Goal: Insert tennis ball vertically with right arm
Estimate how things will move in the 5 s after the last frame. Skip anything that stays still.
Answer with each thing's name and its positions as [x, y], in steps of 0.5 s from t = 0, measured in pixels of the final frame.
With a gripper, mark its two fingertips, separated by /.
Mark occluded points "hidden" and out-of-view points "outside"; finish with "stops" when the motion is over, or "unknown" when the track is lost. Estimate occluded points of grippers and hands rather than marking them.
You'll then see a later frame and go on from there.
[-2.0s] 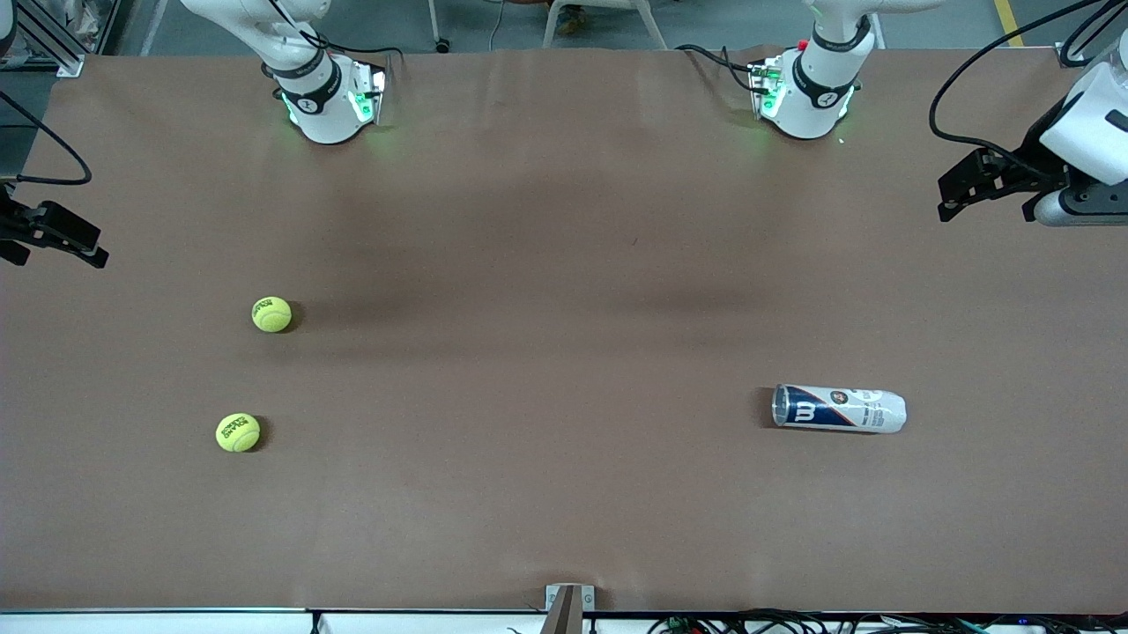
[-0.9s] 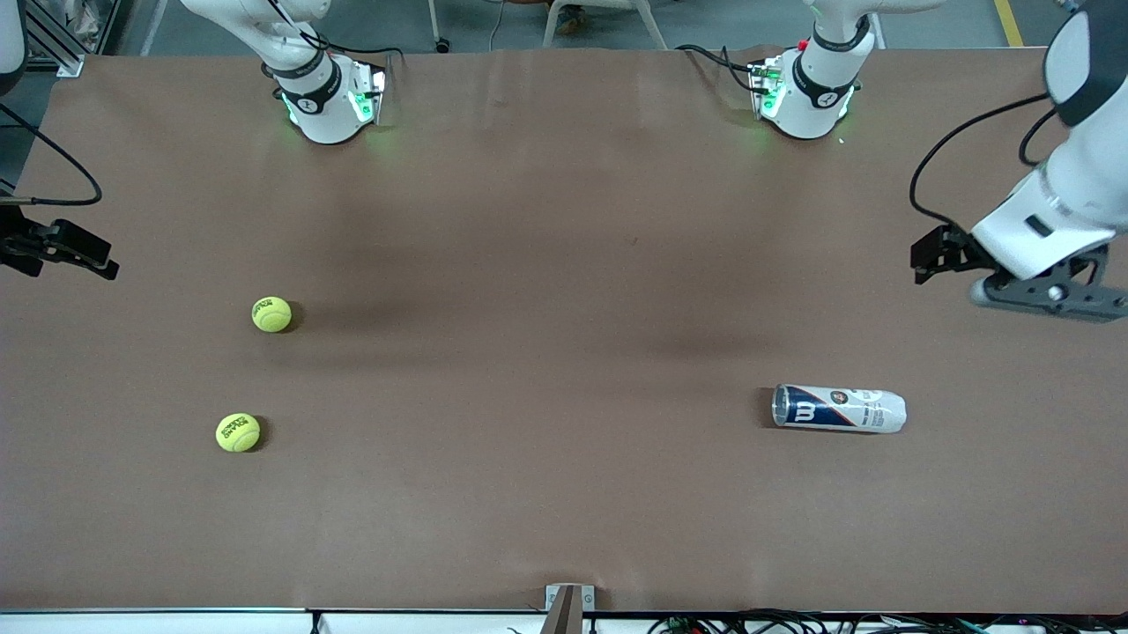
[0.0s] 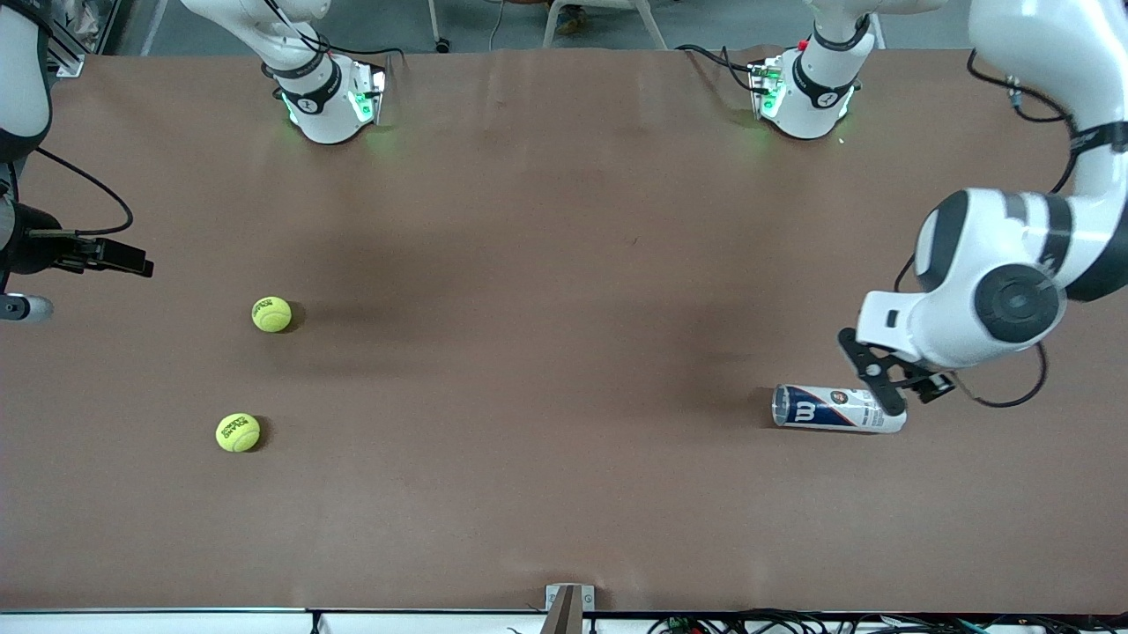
white and blue tennis ball can: [839, 409] [839, 409] [839, 409] [839, 409] [839, 409] [839, 409] [841, 412] [816, 419] [725, 406] [633, 393] [565, 377]
robot's left gripper: [868, 334]/[902, 383] [850, 347]/[865, 399] [845, 364]/[852, 415] [842, 370]/[847, 420] [834, 377]/[841, 426] [824, 382]/[829, 428] [824, 395]/[828, 429] [805, 402]/[807, 432] [710, 371]/[712, 403] [610, 369]/[614, 405] [547, 363]/[554, 397]
robot's right gripper: [86, 267]/[149, 270] [115, 273]/[175, 274] [167, 291]/[220, 292] [210, 306]/[259, 306] [229, 313]/[275, 313] [241, 315]/[284, 316] [244, 313]/[287, 314] [247, 315]/[290, 316] stops

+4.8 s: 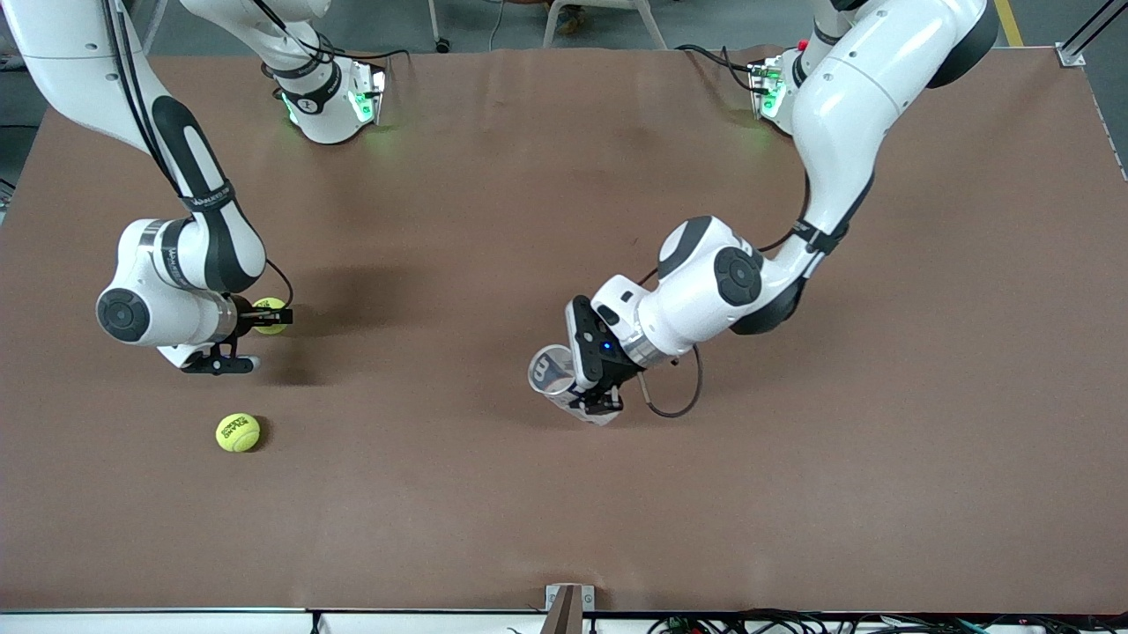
yellow tennis ball: [270, 315] [278, 318] [288, 320] [341, 311] [414, 300] [458, 311] [492, 318] [504, 322] [516, 325] [522, 329] [529, 339]
white and blue tennis ball can: [573, 384] [550, 363] [529, 343] stops
robot's left gripper: [567, 370]/[572, 404] [523, 343]/[535, 375] [517, 332]/[531, 363] stops
robot's right gripper: [256, 316]/[286, 316] [247, 317]/[281, 314] [275, 322]/[308, 318] [330, 313]/[360, 307] [404, 304]/[433, 293] [451, 316]/[481, 303] [480, 323]/[511, 313] [495, 327]/[526, 316] [500, 329]/[531, 318] [510, 328]/[543, 315] [499, 334]/[544, 317]

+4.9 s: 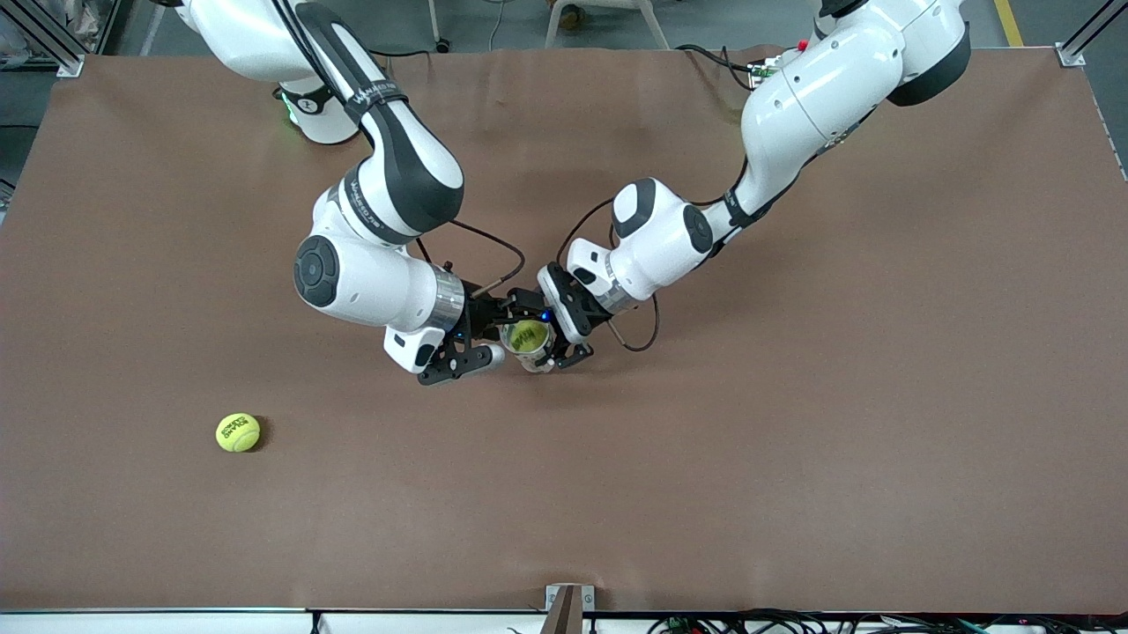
robot's right gripper: [500, 333]/[545, 316] [474, 345]/[519, 331] [325, 378]/[380, 366] [243, 390]/[298, 380] [237, 398]/[288, 392] [204, 418]/[256, 406] [191, 442]/[244, 429] [191, 445]/[242, 431] [197, 442]/[247, 429] [207, 440]/[256, 427] [216, 440]/[257, 429]

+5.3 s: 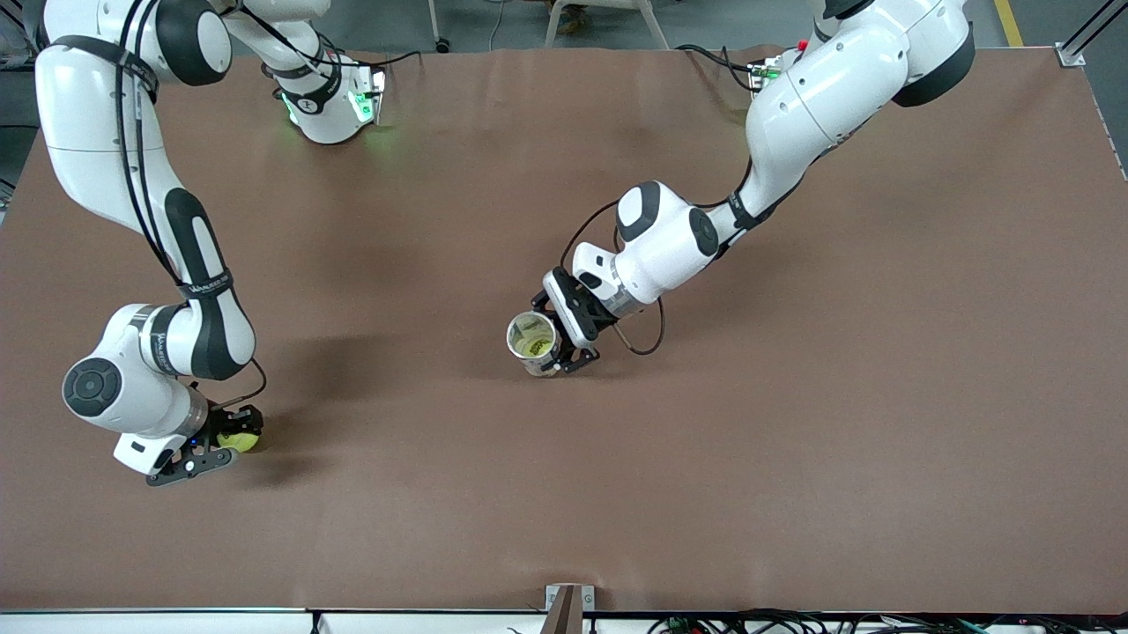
yellow tennis ball: [238, 432] [247, 424] [309, 406] [409, 375] [476, 345] [506, 335] [519, 332] [526, 332] [532, 336] stops
robot's right gripper: [220, 441]/[254, 430] [228, 433]/[261, 421] [296, 413]/[323, 404] [408, 379]/[433, 375] [471, 343]/[500, 340] [494, 343]/[524, 342] [509, 334]/[539, 332] [512, 334]/[542, 332] [504, 335]/[547, 333] [495, 340]/[538, 339] [357, 340]/[408, 339]

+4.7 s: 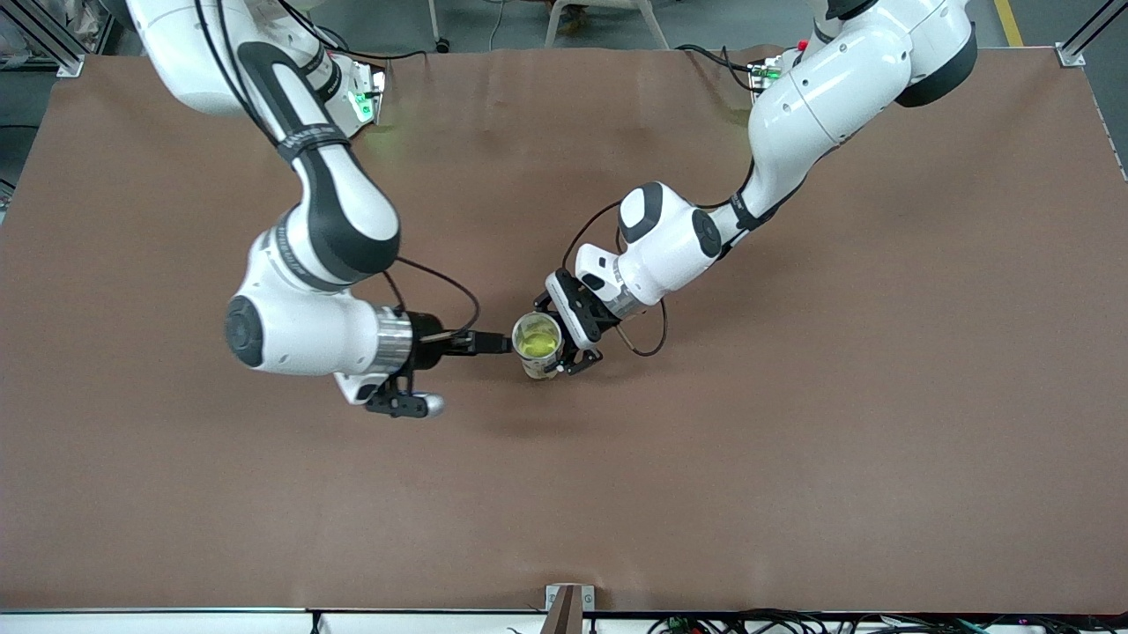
robot's left gripper: [525, 331]/[544, 369] [525, 330]/[544, 369] [525, 322]/[546, 366] [548, 315]/[565, 363] [600, 307]/[613, 357] [699, 353]/[715, 406] [751, 375]/[785, 423] [794, 377]/[848, 412] [819, 369]/[882, 386] [857, 324]/[927, 324] [938, 284]/[1019, 276]
robot's right gripper: [466, 344]/[509, 344] [290, 333]/[348, 333] [132, 316]/[196, 326] outside/[33, 289] outside/[50, 294] outside/[74, 271] [16, 267]/[88, 269] [22, 270]/[94, 272] [15, 268]/[88, 270] [9, 267]/[82, 269] [24, 268]/[98, 269]

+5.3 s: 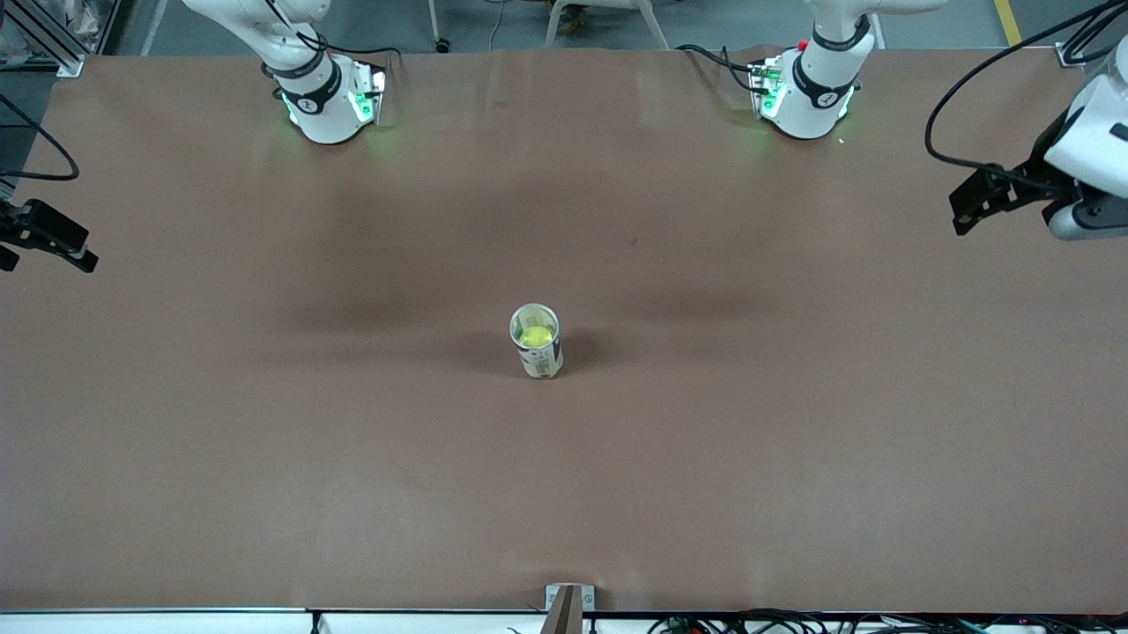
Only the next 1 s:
robot's left gripper: [959, 232]/[1041, 224] [950, 202]/[1026, 197] [938, 216]/[1014, 214]

